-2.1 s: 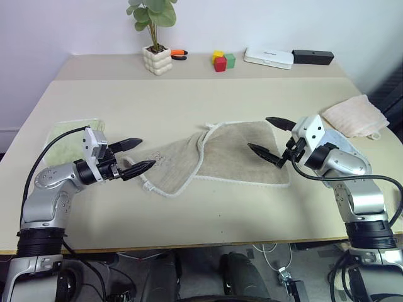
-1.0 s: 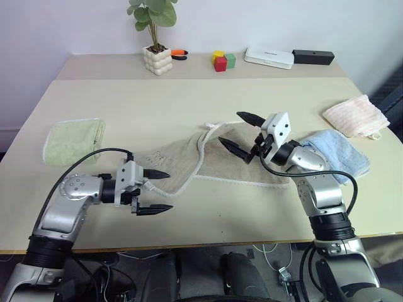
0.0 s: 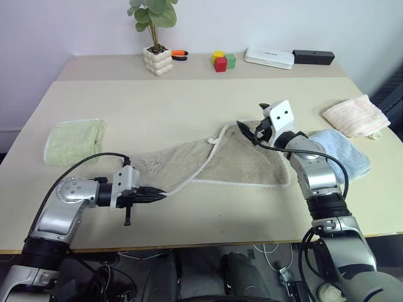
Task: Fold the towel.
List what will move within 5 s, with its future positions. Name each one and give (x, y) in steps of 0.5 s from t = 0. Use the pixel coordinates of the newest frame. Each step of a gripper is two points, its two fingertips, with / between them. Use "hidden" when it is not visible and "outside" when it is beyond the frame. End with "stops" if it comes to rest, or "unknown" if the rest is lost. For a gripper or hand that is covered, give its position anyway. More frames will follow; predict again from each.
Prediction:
beige towel with white trim: (208, 159) (203, 160) (203, 160) (202, 160) (209, 157) (197, 141) (179, 81) (189, 137) (193, 141) stops
left gripper: (166, 193)/(167, 196) (155, 197)/(156, 201) (159, 198)/(160, 201) (161, 199)/(162, 203) (136, 150)/(139, 152) (119, 101)/(123, 104) (95, 53)/(99, 55) (120, 135)/(123, 138) (124, 141)/(126, 144) stops
right gripper: (237, 121)/(259, 104) (253, 115)/(272, 105) (241, 127)/(258, 115) (246, 125)/(250, 123) (251, 115)/(254, 113) (251, 93)/(254, 91) (266, 63)/(269, 60) (251, 148)/(258, 137) (251, 164)/(260, 144) (253, 165)/(262, 146) (251, 167)/(262, 152)

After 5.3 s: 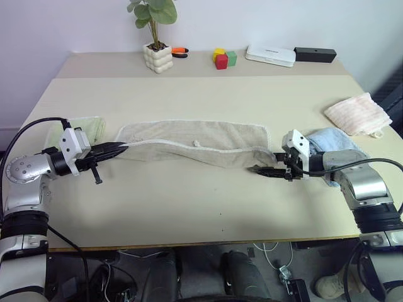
beige towel with white trim: (193, 142) (193, 149) (193, 158) (193, 167) (192, 163) (191, 162) (190, 155) stops
left gripper: (127, 143)/(129, 147) (123, 154)/(125, 158) (118, 169)/(119, 173) (113, 184)/(113, 188) (109, 160)/(111, 164) (117, 144)/(120, 148) (117, 135)/(120, 138) (122, 138)/(125, 142) (115, 130)/(131, 151) (127, 113)/(132, 118) (156, 122)/(161, 122)
right gripper: (249, 169)/(263, 155) (260, 172)/(268, 160) (268, 181)/(274, 172) (276, 189)/(280, 184) (275, 166)/(279, 161) (264, 146)/(269, 142) (263, 137)/(268, 133) (258, 143)/(262, 139) (254, 154)/(265, 129) (251, 121)/(259, 111) (228, 127)/(232, 126)

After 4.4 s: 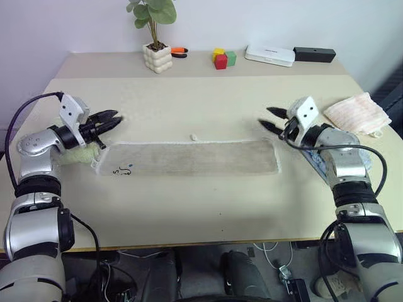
beige towel with white trim: (188, 158) (188, 158) (187, 159) (187, 159) (187, 159) (187, 159) (187, 159) (187, 159) (207, 160) (197, 160) (188, 159)
left gripper: (118, 111)/(123, 118) (160, 118)/(164, 118) (142, 138)/(145, 138) (140, 134)/(146, 141) (137, 129)/(147, 144) (135, 130)/(145, 150) (133, 137)/(140, 160) (132, 136)/(140, 160) (128, 133)/(138, 157) (127, 135)/(137, 159) (127, 137)/(136, 162)
right gripper: (258, 120)/(266, 108) (224, 125)/(227, 123) (248, 138)/(252, 135) (257, 144)/(261, 146) (266, 150)/(269, 157) (268, 157)/(273, 168) (261, 163)/(269, 176) (259, 160)/(263, 167) (285, 160)/(287, 165) (252, 162)/(255, 164) (219, 164)/(222, 163)

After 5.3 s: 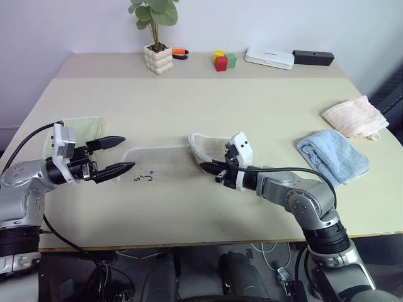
left gripper: (126, 138)/(135, 163) (125, 139)/(135, 163) (127, 138)/(137, 164) (128, 139)/(139, 163) (130, 139)/(141, 163) (131, 144)/(143, 166) (131, 160)/(141, 171) (127, 180)/(132, 171) (125, 177)/(129, 166) (129, 163)/(132, 156) (145, 150)/(148, 147)
right gripper: (199, 165)/(203, 163) (190, 171)/(197, 166) (181, 181)/(195, 166) (188, 162)/(196, 155) (194, 149)/(197, 146) (194, 151)/(200, 144) (198, 142)/(214, 119) (213, 164)/(220, 132) (212, 162)/(221, 131) (225, 160)/(235, 129) (244, 158)/(255, 129)

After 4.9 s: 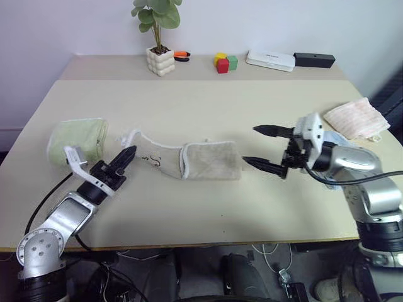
beige towel with white trim: (187, 158) (202, 156) (215, 155) (216, 157) (216, 158) (218, 159) (214, 160) (213, 160) (207, 157) stops
left gripper: (134, 150)/(137, 146) (190, 150)/(193, 150) (237, 156)/(240, 158) (238, 149)/(244, 155) (239, 142)/(249, 152) (208, 126)/(213, 126) (208, 140)/(212, 140) (203, 142)/(207, 140) (203, 131)/(217, 133) (188, 118)/(205, 129) (161, 133)/(173, 153)
right gripper: (242, 158)/(253, 128) (254, 160)/(267, 131) (268, 160)/(283, 132) (264, 141)/(281, 118) (259, 122)/(279, 104) (259, 107)/(264, 105) (224, 148)/(228, 147) (236, 148)/(240, 147) (227, 138)/(237, 137) (244, 122)/(264, 125) (226, 145)/(241, 150)

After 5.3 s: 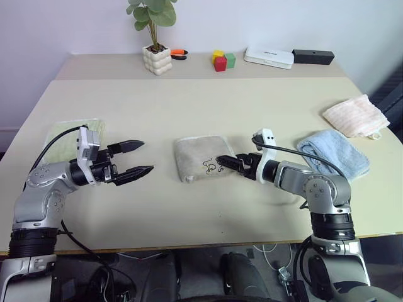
beige towel with white trim: (205, 159) (201, 159) (225, 137) (321, 104) (334, 134) (345, 133) (343, 133) (338, 141) (338, 143) stops
left gripper: (145, 142)/(154, 167) (148, 139)/(158, 164) (152, 136)/(163, 161) (164, 133)/(174, 157) (170, 144)/(175, 170) (171, 147)/(175, 174) (170, 147)/(175, 174) (170, 146)/(176, 174) (174, 146)/(180, 173) (175, 143)/(181, 170) (173, 141)/(179, 169)
right gripper: (216, 159)/(227, 165) (209, 162)/(214, 166) (232, 138)/(235, 142) (327, 104)/(327, 111) (339, 140)/(338, 146) (350, 136)/(349, 143) (347, 135)/(346, 141) (338, 140)/(339, 155) (342, 141)/(344, 165) (332, 123)/(349, 135) (317, 104)/(349, 101)

